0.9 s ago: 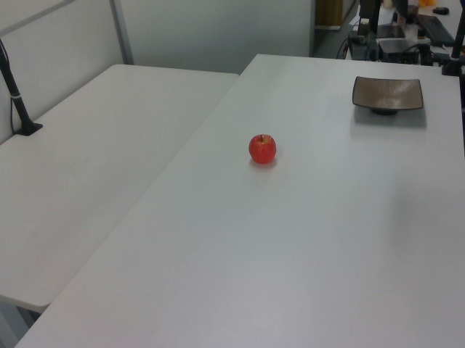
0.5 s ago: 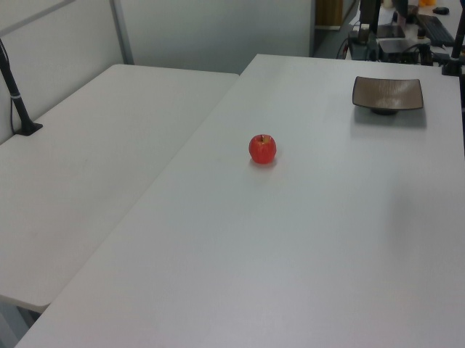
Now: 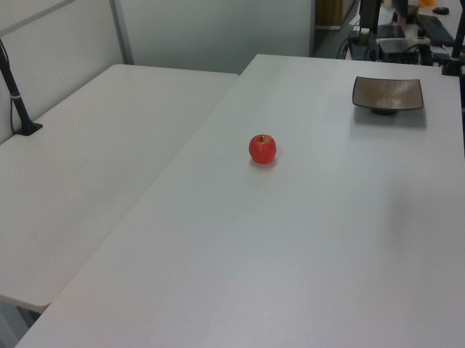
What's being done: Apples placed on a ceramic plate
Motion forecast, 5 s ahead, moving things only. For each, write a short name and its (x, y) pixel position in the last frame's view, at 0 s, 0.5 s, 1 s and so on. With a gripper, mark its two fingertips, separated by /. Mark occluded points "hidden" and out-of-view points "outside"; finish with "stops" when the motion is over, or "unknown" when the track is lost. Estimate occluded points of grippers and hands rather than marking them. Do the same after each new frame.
red apple: (262, 149) (262, 149) (262, 149) (262, 149) (262, 149) (262, 149) (262, 149) (260, 145) (255, 119) (281, 70) (315, 48)
gripper: (365, 35)/(364, 46) (332, 53)/(330, 66) (287, 72)/(282, 86) (268, 103)/(261, 118) (263, 124)/(256, 141) (264, 138)/(259, 156) (263, 146)/(260, 162) (263, 146)/(260, 161) (256, 118)/(252, 132) (281, 69)/(277, 82) (316, 49)/(312, 60)

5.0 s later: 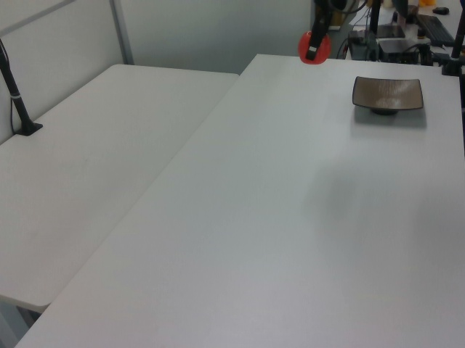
red apple: (315, 48) (344, 43) (369, 51) (384, 71) (386, 86) (382, 91) stops
gripper: (316, 49)/(311, 60) (344, 42)/(342, 52) (372, 53)/(373, 62) (383, 75)/(383, 85) (384, 86)/(385, 97) (382, 92)/(382, 102) (381, 89)/(380, 102) (380, 82)/(377, 94) (378, 38)/(372, 48) outside (367, 25)/(356, 31)

